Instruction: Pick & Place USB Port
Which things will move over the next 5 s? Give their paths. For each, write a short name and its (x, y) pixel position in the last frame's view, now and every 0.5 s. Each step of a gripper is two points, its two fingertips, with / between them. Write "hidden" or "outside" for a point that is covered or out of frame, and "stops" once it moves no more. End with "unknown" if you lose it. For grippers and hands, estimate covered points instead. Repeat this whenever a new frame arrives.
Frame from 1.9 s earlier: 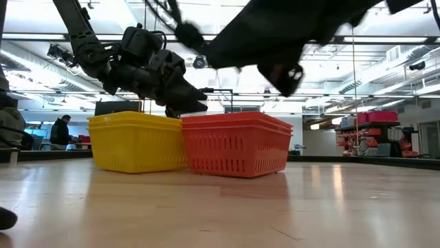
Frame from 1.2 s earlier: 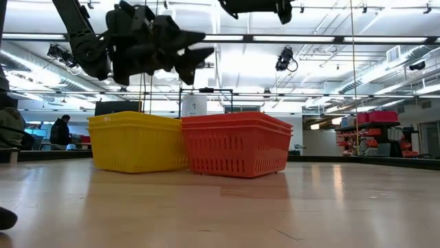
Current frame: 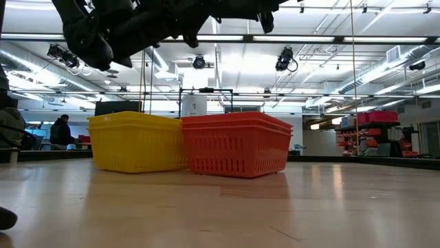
yellow plastic basket: (139, 142) (139, 142) (139, 142) (139, 142) (139, 142) (139, 142) (139, 142) (139, 142) (139, 142) (142, 142) (156, 141)
red plastic basket: (236, 144) (236, 144) (236, 144) (236, 144) (236, 144) (236, 144) (236, 144) (236, 144) (236, 144) (239, 144) (250, 144)
robot's left gripper: (219, 2)/outside (223, 9)/(222, 7) (209, 64)/(209, 62) (167, 108)/(167, 106) (163, 110)/(162, 105) (169, 108)/(166, 93) (155, 102)/(154, 93) (119, 130)/(119, 128) (112, 136)/(112, 133) (122, 132)/(121, 128) (130, 131)/(128, 126)
robot's right gripper: (213, 13)/(213, 13) (214, 19)/(215, 21) (240, 27)/(242, 31) (249, 34)/(251, 36) (251, 49)/(253, 50) stops

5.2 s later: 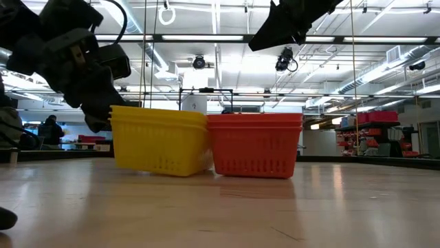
yellow plastic basket: (162, 141) (163, 141) (166, 143) (183, 143) (189, 143) (196, 143) (200, 143) stops
red plastic basket: (254, 145) (256, 145) (262, 145) (283, 145) (287, 145) (290, 145) stops
robot's left gripper: (135, 124)/(133, 118) (132, 124)/(130, 118) (136, 123)/(134, 117) (149, 121)/(147, 115) (154, 116)/(151, 109) (53, 97)/(41, 82) (17, 62)/(1, 38) outside outside outside outside
robot's right gripper: (250, 48)/(252, 49) (249, 46)/(251, 48) (249, 46)/(250, 48) (249, 46)/(250, 48) (250, 48)/(251, 49) (254, 53)/(255, 55) (253, 52)/(255, 54) (253, 52)/(254, 54) (256, 58)/(256, 60) (252, 52)/(253, 55) (252, 53)/(253, 55)

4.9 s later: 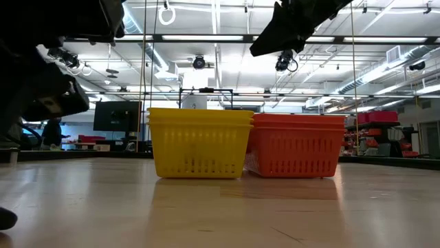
black coiled USB cable: (3, 218) (9, 213) (19, 192) hidden (133, 8) (186, 32) (193, 42) (200, 53) (207, 69) hidden hidden
robot's left gripper: outside outside outside (57, 106)/(54, 105) (133, 17)/(132, 16) (181, 51)/(181, 50) (184, 56)/(184, 55) (203, 71)/(203, 69) (205, 88)/(205, 86) (206, 86)/(206, 76) (212, 80)/(211, 71)
robot's right gripper: (252, 52)/(253, 55) (253, 54)/(254, 56) (253, 54)/(254, 57) (255, 58)/(256, 60) stops

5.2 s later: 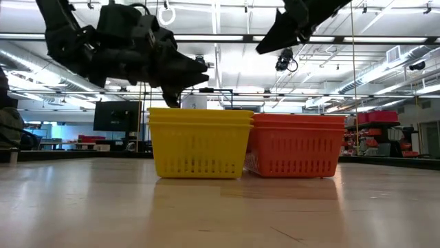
robot's left gripper: (210, 78)/(208, 69) (178, 53)/(175, 48) (149, 60)/(147, 55) (150, 62)/(148, 56) (140, 27)/(136, 20) outside outside outside (81, 31)/(66, 22) (83, 25)/(68, 16) (94, 36)/(82, 28)
robot's right gripper: (256, 53)/(257, 54) (294, 53)/(295, 55) (318, 78)/(318, 81) (319, 87)/(319, 90) (319, 87)/(319, 90) (327, 54)/(327, 58) (355, 14)/(353, 20) (358, 11)/(356, 18) (352, 30)/(352, 35) (345, 45)/(343, 48) (361, 57)/(355, 59)

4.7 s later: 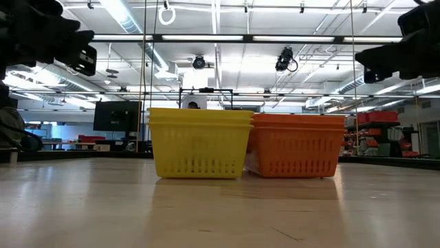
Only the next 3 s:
robot's left gripper: (91, 34)/(77, 25) (94, 36)/(82, 28) (95, 48)/(83, 40) (96, 45)/(84, 38) stops

